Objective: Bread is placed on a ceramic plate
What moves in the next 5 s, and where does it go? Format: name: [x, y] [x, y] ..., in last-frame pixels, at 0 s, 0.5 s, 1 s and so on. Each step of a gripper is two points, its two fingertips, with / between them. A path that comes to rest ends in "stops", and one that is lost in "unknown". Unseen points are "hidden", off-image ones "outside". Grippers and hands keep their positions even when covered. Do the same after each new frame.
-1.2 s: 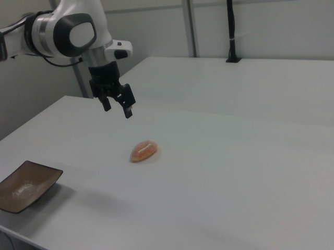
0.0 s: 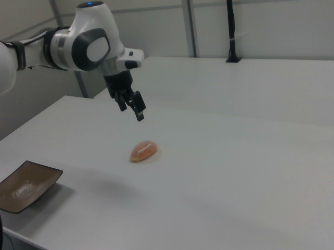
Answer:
oval bread roll: [144, 151] [144, 151] [144, 151] [144, 152] [145, 152] [138, 148] [107, 135] [72, 144] [35, 163] [25, 173] [24, 179]
gripper: [141, 119]/[125, 111] [138, 134]/[126, 123] [145, 147]/[134, 137] [148, 152]/[137, 142] [149, 153]/[141, 146] [149, 149]/[144, 145] [121, 128]/[115, 124] [72, 140]/[66, 137] [38, 160]/[30, 159] [24, 174]/[14, 174] [27, 171]/[10, 170]

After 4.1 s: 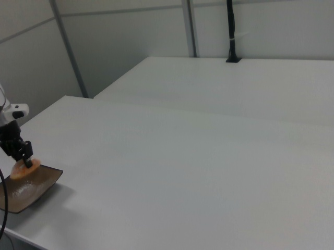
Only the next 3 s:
oval bread roll: [25, 169] [25, 175] [24, 181] [24, 186] stops
gripper: [31, 165]/[23, 164] [26, 174]/[11, 173] [30, 166]/[13, 165] [71, 139]/[55, 136] [117, 120]/[99, 115] [131, 120]/[114, 113] [133, 114]/[116, 107]

